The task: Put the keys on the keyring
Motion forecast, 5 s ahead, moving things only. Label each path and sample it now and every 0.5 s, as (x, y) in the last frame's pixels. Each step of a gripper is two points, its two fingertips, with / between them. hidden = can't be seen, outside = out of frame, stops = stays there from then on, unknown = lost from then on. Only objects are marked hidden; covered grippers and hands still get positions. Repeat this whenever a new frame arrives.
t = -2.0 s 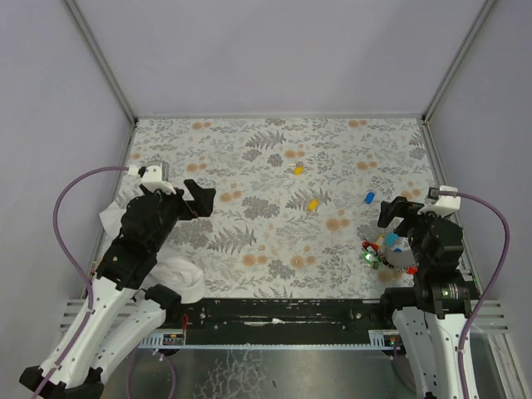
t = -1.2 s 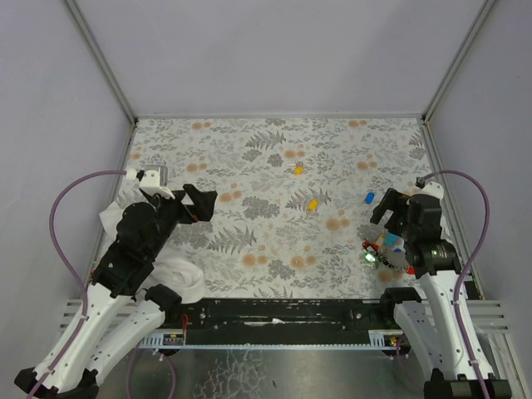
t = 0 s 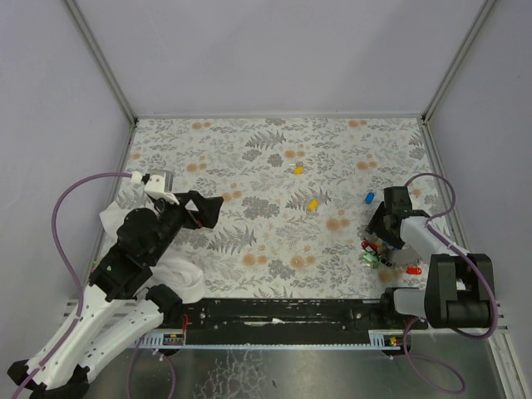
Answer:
large metal keyring with blue handle and tagged keys: (393, 252) (363, 250) (309, 250) (283, 249) (274, 246) (255, 246) stops
robot's left gripper: (195, 194)/(224, 198) (195, 194)/(224, 199) (197, 194)/(226, 199) (200, 195)/(229, 200) (207, 199)/(235, 203) stops
robot's right gripper: (370, 232)/(388, 243) (340, 241)/(349, 244) (277, 249)/(287, 249) (268, 254)/(285, 248) (298, 257)/(314, 252) (257, 264)/(272, 257) (275, 252)/(284, 247) (281, 253)/(284, 250) (274, 253)/(277, 249) (273, 250)/(275, 246) (270, 252)/(271, 250)

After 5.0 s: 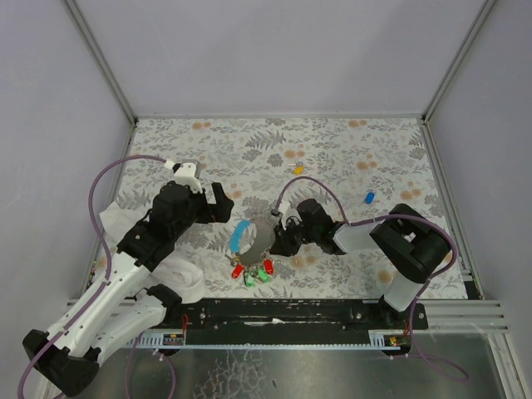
large metal keyring with blue handle and tagged keys: (253, 245) (255, 244) (261, 241) (267, 240) (268, 239) (267, 238) (267, 238) (267, 238) (270, 236) (275, 235) (277, 236)
robot's left gripper: (204, 199)/(233, 202) (208, 201)/(236, 205) (229, 213)/(251, 214) (247, 235)/(263, 243) (266, 234)/(272, 242) (272, 233)/(277, 240) (276, 236)/(278, 240) (277, 240)/(277, 240) (276, 239)/(276, 239) (273, 237)/(276, 243) (266, 225)/(271, 229)
robot's right gripper: (270, 252)/(271, 250) (273, 250)/(273, 250) (277, 237)/(277, 237) (280, 236)/(280, 236) (281, 235)/(281, 235) (280, 235)/(280, 235) (280, 236)/(280, 236) (280, 236)/(280, 236) (282, 233)/(282, 233) stops

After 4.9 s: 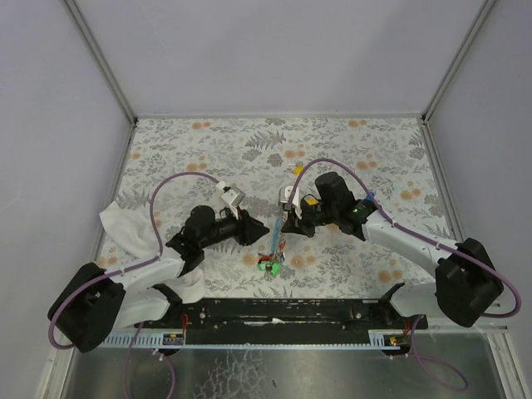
robot's left gripper: (266, 225)/(270, 229) (276, 230)/(281, 235) (281, 236)/(286, 243) (272, 234)/(277, 240) (273, 229)/(278, 237) (277, 235)/(280, 241) (279, 236)/(281, 241) (278, 233)/(279, 237) (280, 232)/(282, 236) (283, 235)/(283, 237) (281, 237)/(281, 237)

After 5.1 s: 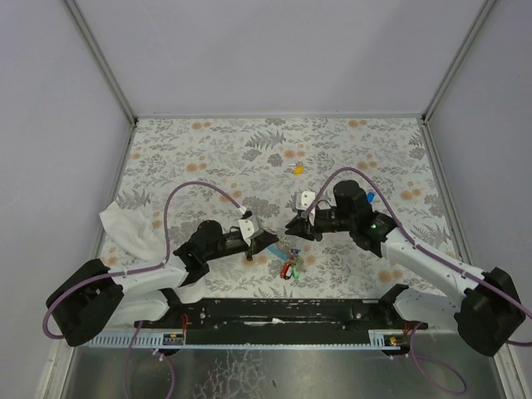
large metal keyring with blue handle and tagged keys: (277, 246) (277, 246) (274, 239) (265, 233) (266, 237) (266, 242) (259, 243) (260, 240) (268, 244) (268, 245) (264, 243)
robot's left gripper: (280, 238)/(280, 238) (278, 239)/(278, 239) (275, 226)/(275, 226) (268, 217)/(268, 217) (262, 229)/(262, 229) (265, 229)/(265, 229) (262, 228)/(262, 228) (267, 230)/(267, 230) (272, 233)/(272, 233) (271, 235)/(271, 235) (268, 234)/(268, 234)
robot's right gripper: (285, 233)/(286, 228) (285, 235)/(286, 228) (283, 236)/(285, 225) (279, 232)/(281, 220) (262, 245)/(268, 222) (262, 237)/(272, 218) (279, 222)/(290, 212) (274, 234)/(281, 217) (275, 234)/(279, 222) (272, 230)/(275, 219) (279, 232)/(284, 224)

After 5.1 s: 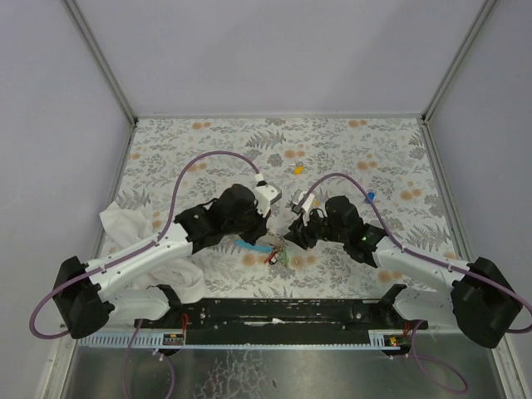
robot's right gripper: (284, 237)/(288, 229) (278, 243)/(282, 224) (275, 251)/(272, 231) (273, 245)/(273, 240) (274, 247)/(272, 232) (270, 245)/(269, 237) (270, 244)/(269, 244) (275, 249)/(275, 246) (274, 239)/(274, 232) (270, 239)/(270, 232) (268, 241)/(267, 235)

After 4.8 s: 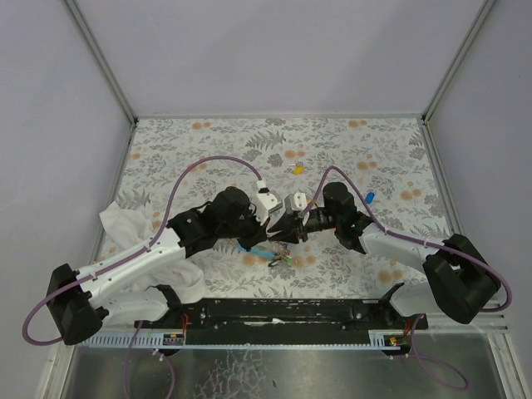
large metal keyring with blue handle and tagged keys: (266, 249) (268, 250) (269, 247) (273, 247) (274, 246) (272, 245) (273, 245) (275, 243) (269, 242) (257, 253) (263, 255)
robot's left gripper: (268, 239)/(268, 239) (269, 240)/(269, 240) (264, 235)/(270, 241) (260, 238)/(267, 247) (264, 234)/(267, 242) (269, 239)/(272, 247) (274, 241)/(274, 242) (275, 236)/(275, 236) (269, 230)/(269, 230) (259, 244)/(259, 244) (264, 249)/(264, 249)
robot's right gripper: (269, 240)/(268, 233) (268, 241)/(267, 239) (270, 240)/(270, 240) (276, 240)/(276, 240) (277, 238)/(277, 238) (276, 239)/(276, 239) (276, 240)/(276, 240) (281, 242)/(282, 236) (286, 245)/(288, 235) (279, 245)/(280, 232) (270, 242)/(269, 233)

